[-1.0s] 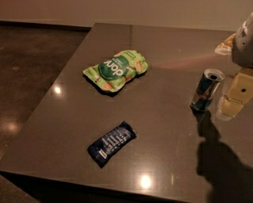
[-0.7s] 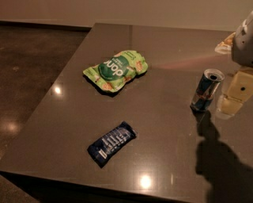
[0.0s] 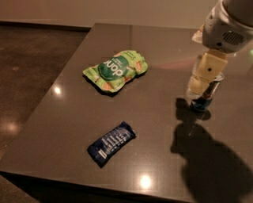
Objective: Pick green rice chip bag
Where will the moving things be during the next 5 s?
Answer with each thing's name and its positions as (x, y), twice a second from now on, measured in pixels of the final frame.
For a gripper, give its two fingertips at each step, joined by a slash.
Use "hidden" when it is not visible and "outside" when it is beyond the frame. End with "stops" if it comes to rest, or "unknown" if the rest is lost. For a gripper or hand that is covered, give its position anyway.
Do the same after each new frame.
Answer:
robot gripper: (192, 96)/(194, 39) (172, 86)/(180, 40) (157, 80)/(167, 42) (147, 80)/(157, 45) (140, 77)/(151, 45) (132, 76)/(143, 46) (126, 76)/(137, 48) (121, 76)/(132, 50) (117, 77)/(128, 52) (120, 74)/(125, 64) (122, 69)/(125, 64)

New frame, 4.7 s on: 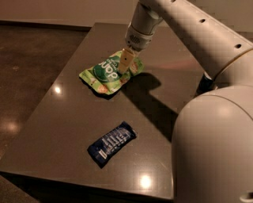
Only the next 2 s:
green rice chip bag: (112, 72) (111, 70) (108, 65) (105, 57) (103, 50)
robot gripper: (121, 73)/(124, 67) (122, 67)/(125, 63) (123, 60)/(125, 57) (122, 52)/(124, 49) (122, 44)/(124, 41)

